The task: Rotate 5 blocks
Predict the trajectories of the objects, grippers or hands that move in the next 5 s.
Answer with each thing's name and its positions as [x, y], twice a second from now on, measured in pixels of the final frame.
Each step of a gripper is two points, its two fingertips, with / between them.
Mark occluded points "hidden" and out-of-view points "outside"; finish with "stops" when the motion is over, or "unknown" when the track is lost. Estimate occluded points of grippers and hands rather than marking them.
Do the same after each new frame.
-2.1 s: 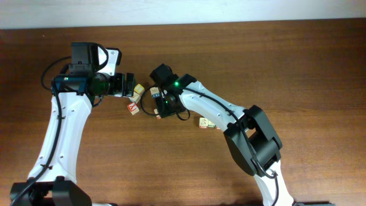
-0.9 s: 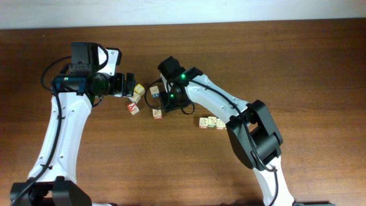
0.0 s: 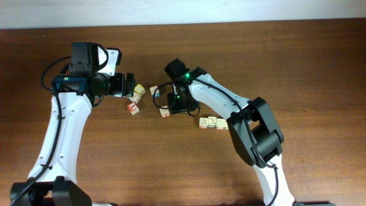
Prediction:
red-edged wooden block: [165, 112] [165, 112] [164, 112] [165, 112] [169, 110] [171, 111] hidden hidden hidden [193, 122] [193, 122]
robot's right gripper: [173, 111]/[182, 109] [171, 106]/[181, 104] [167, 109]/[176, 106] [167, 109]/[176, 106] [180, 106]/[190, 104] [164, 112]/[175, 106] [178, 112]/[183, 110] [188, 115]/[193, 115] [191, 119]/[196, 119] [188, 122]/[199, 123] [183, 115]/[193, 114]

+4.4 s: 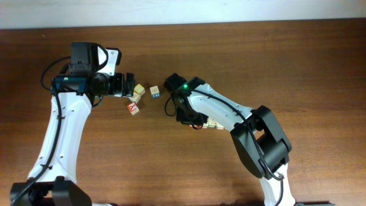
red-edged wooden block: [193, 122] [193, 122] [193, 122] [201, 122] [201, 122] [201, 122] [201, 122] [201, 122] [185, 120] [177, 121] [174, 122]
red-edged wooden block: [204, 122] [204, 122] [205, 122] [210, 122] [210, 122] [210, 122] [210, 122] [210, 122] [193, 120] [185, 121] [182, 121]
green-edged wooden block: [212, 122] [213, 122] [213, 122] [218, 122] [218, 122] [218, 122] [218, 122] [218, 122] [201, 120] [194, 119] [190, 119]
red-edged wooden block: [220, 124] [221, 124] [222, 124] [226, 125] [226, 125] [226, 125] [226, 125] [226, 125] [210, 121] [202, 120] [199, 120]
green-edged wooden block: hidden hidden hidden hidden [235, 126] [235, 126] [235, 126] [234, 126] [218, 122] [211, 120] [208, 119]
robot's right gripper: [190, 122]/[197, 122] [186, 119]/[196, 119] [177, 114]/[185, 113] [188, 117]/[195, 118] [225, 102]/[232, 104] [240, 123]/[246, 124] [239, 121]/[245, 122] [241, 128]/[246, 129] [224, 121]/[229, 122] [214, 115]/[219, 115] [200, 90]/[207, 90]

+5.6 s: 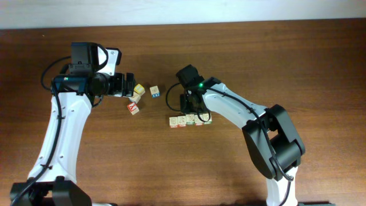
robot's left gripper: [107, 80]/[135, 83] [107, 80]/[135, 83] [107, 80]/[135, 83] [107, 80]/[135, 83] [133, 83]/[133, 83] [159, 110]/[159, 110] [164, 119]/[164, 119] [168, 120]/[168, 120] stops
robot's right gripper: [188, 109]/[194, 108] [190, 112]/[195, 111] [187, 112]/[199, 111] [238, 82]/[256, 83] [224, 108]/[238, 108] [221, 110]/[230, 110] [218, 112]/[226, 112] [216, 117]/[223, 117] [217, 118]/[220, 119] [214, 120]/[214, 120] [212, 119]/[212, 119]

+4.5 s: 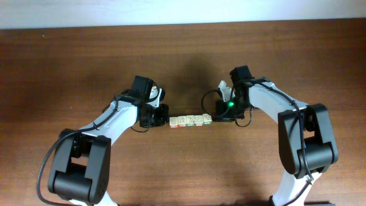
red-edged wooden block: [174, 122] [173, 122] [173, 122] [172, 122] [169, 121] [167, 121] [164, 120] [162, 120] stops
red-edged wooden block: [182, 121] [181, 121] [181, 121] [180, 121] [178, 120] [175, 119] [172, 118] [169, 117] [165, 116] [164, 116] [162, 117]
green-edged wooden block: [190, 121] [190, 121] [189, 121] [188, 121] [186, 119] [183, 118] [180, 117] [176, 115] [171, 113] [168, 113] [166, 113]
red-edged wooden block: [199, 120] [198, 120] [197, 120] [196, 120] [194, 119] [191, 117] [188, 115] [183, 113] [177, 110] [173, 110] [169, 110]
green-edged wooden block: [207, 119] [206, 119] [205, 119] [204, 119] [202, 118] [199, 116] [196, 113] [191, 110] [183, 107] [177, 106] [172, 106]
robot's left gripper: [168, 120]/[168, 120] [168, 120]/[168, 120] [167, 120]/[167, 120] [166, 120]/[166, 120] [164, 119]/[164, 119] [161, 119]/[161, 119] [159, 119]/[159, 119] [157, 120]/[157, 120] stops
robot's right gripper: [214, 120]/[214, 120] [212, 119]/[212, 119] [211, 120]/[211, 120] [210, 120]/[210, 120] [208, 120]/[208, 120] [203, 116]/[203, 116] [200, 114]/[200, 114] [195, 109]/[195, 109] [186, 107]/[186, 107] [179, 107]/[179, 107] [176, 107]/[176, 107]

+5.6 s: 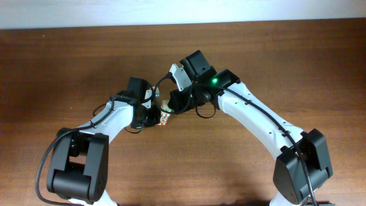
green-edged wooden block: [165, 113] [164, 113] [161, 113] [161, 113] [159, 113] [157, 114] stops
red-edged wooden block: [166, 110] [165, 110] [162, 110] [161, 109] [159, 110] [157, 110] stops
green-edged wooden block: [167, 106] [166, 106] [163, 106] [163, 105] [161, 106] [157, 106] stops
robot's left gripper: [156, 121]/[156, 121] [157, 121]/[157, 121] [155, 119]/[155, 119] [155, 119]/[155, 119] [151, 118]/[151, 118] [151, 118]/[151, 118] [150, 116]/[150, 116] [142, 114]/[142, 114] stops
robot's right gripper: [170, 107]/[170, 107] [168, 107]/[168, 107] [167, 107]/[167, 107] [168, 106]/[168, 106] [164, 109]/[164, 109] [160, 107]/[160, 107] [155, 109]/[155, 109] [154, 109]/[154, 109] [156, 105]/[156, 105] stops

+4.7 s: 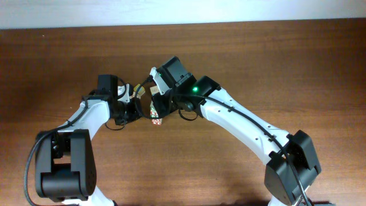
robot's left gripper: [142, 113]/[142, 113] [142, 113]/[142, 113] [142, 113]/[142, 113] [110, 93]/[110, 93] [68, 99]/[101, 92] [67, 99]/[100, 92] [67, 99]/[101, 92] [67, 99]/[101, 92] [66, 99]/[100, 92] [84, 123]/[118, 123] [80, 132]/[112, 130]
robot's right gripper: [156, 105]/[156, 105] [155, 104]/[155, 104] [153, 100]/[153, 100] [214, 77]/[221, 74] [271, 103]/[309, 97] [277, 113]/[318, 107] [267, 114]/[304, 105] [253, 127]/[283, 120] stops

